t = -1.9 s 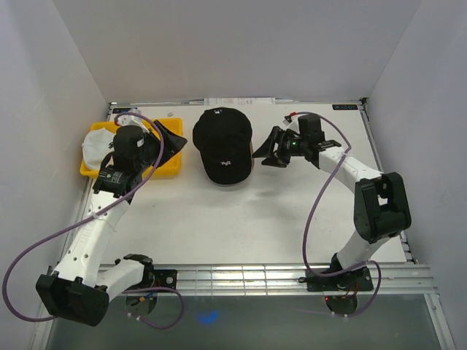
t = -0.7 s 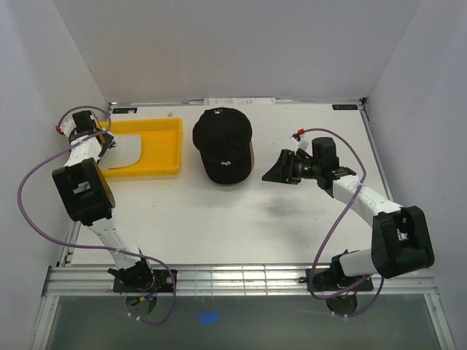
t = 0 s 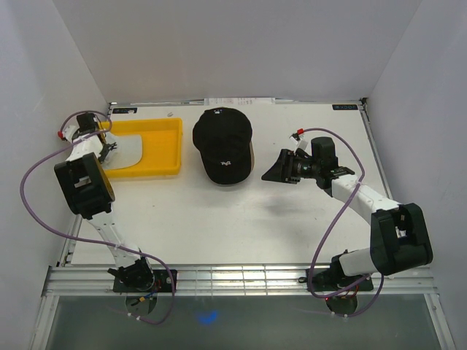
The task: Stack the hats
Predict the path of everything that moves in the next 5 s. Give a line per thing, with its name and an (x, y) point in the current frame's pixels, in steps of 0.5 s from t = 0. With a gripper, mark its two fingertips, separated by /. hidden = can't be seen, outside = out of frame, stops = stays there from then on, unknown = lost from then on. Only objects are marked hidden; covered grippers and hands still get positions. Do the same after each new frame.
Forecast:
white baseball cap: (112, 149) (114, 139) (111, 107) (145, 84) (174, 101) (194, 116) (206, 124) (214, 124) (221, 116) (224, 94) (223, 78)
robot's left gripper: (101, 160)/(101, 160) (104, 130)/(104, 130) (104, 94)/(104, 94) (137, 71)/(137, 71) (166, 90)/(166, 90) (180, 103)/(180, 103) (193, 111)/(193, 111) (197, 117)/(197, 117) (203, 103)/(205, 96) (182, 99)/(189, 90) (189, 123)/(193, 111)
robot's right gripper: (262, 177)/(271, 178) (263, 177)/(272, 179) (261, 167)/(270, 168) (247, 149)/(255, 148) (242, 132)/(244, 134) (240, 132)/(239, 137) (236, 130)/(232, 138) (237, 135)/(235, 137) (242, 132)/(242, 132) (245, 104)/(245, 105) (242, 90)/(241, 91)

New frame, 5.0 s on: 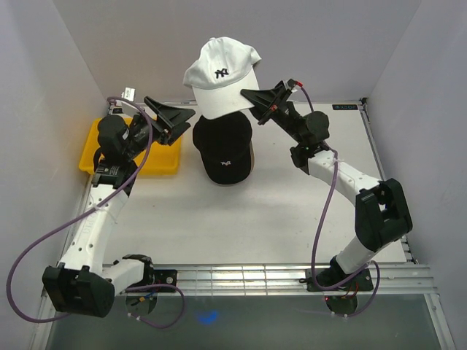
white baseball cap: (223, 77) (217, 82) (218, 88) (219, 90) (218, 99) (219, 110) (220, 119) (220, 127) (221, 133) (221, 139) (221, 142)
robot's left gripper: (190, 123)/(194, 111) (198, 113)/(199, 104) (201, 110)/(202, 106) (201, 110)/(202, 106) (203, 121)/(204, 118) (204, 130)/(205, 127) (205, 144)/(206, 141) (206, 153)/(207, 150) (204, 159)/(205, 156) (205, 164)/(206, 161) (205, 170)/(206, 167)
robot's right gripper: (240, 91)/(240, 91) (231, 94)/(231, 95) (233, 102)/(233, 102) (231, 101)/(231, 101) (233, 114)/(233, 115) (235, 123)/(235, 124) (236, 137)/(235, 137) (236, 145)/(236, 146) (236, 152)/(236, 153) (237, 159)/(237, 159) (237, 165)/(237, 165)

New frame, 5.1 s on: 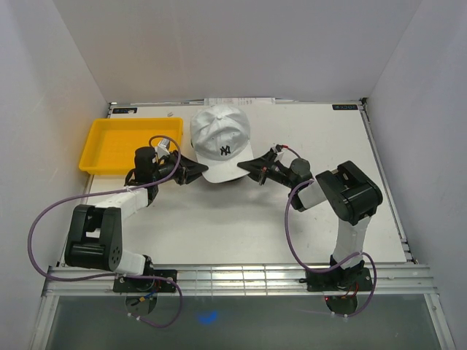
white baseball cap: (221, 143) (221, 144) (220, 142) (217, 127) (213, 110) (212, 96) (217, 114) (221, 124) (221, 133) (220, 138) (220, 141)
robot's left gripper: (205, 170)/(206, 167) (205, 171)/(206, 169) (204, 169)/(205, 166) (201, 153)/(202, 150) (195, 129)/(196, 125) (194, 116)/(194, 112) (198, 133)/(198, 129) (199, 144)/(200, 141) (200, 154)/(201, 151) (200, 162)/(201, 160) (201, 166)/(202, 163)
robot's right gripper: (237, 165)/(237, 166) (237, 167)/(237, 167) (235, 163)/(235, 163) (234, 148)/(234, 148) (227, 123)/(227, 123) (225, 109)/(225, 110) (230, 129)/(230, 129) (234, 145)/(234, 145) (235, 156)/(235, 156) (235, 163)/(235, 163) (235, 167)/(235, 167)

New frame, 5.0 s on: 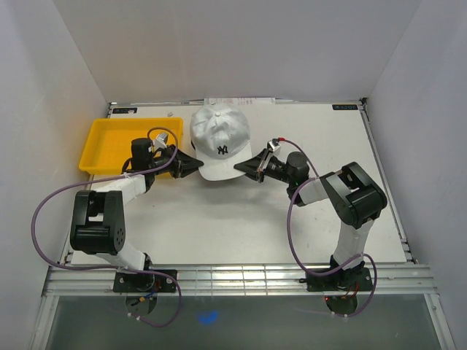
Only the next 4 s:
robot's left gripper: (201, 165)/(201, 163) (203, 168)/(203, 165) (204, 169)/(204, 167) (204, 170)/(205, 168) (205, 171)/(205, 169) (205, 171)/(205, 169) (201, 170)/(203, 165) (193, 172)/(198, 162) (185, 157)/(193, 149)
robot's right gripper: (235, 167)/(235, 167) (237, 169)/(237, 169) (238, 171)/(238, 171) (238, 172)/(238, 172) (239, 173)/(239, 173) (239, 174)/(240, 177) (247, 184)/(250, 191) (247, 182)/(252, 190) (257, 173)/(263, 180)

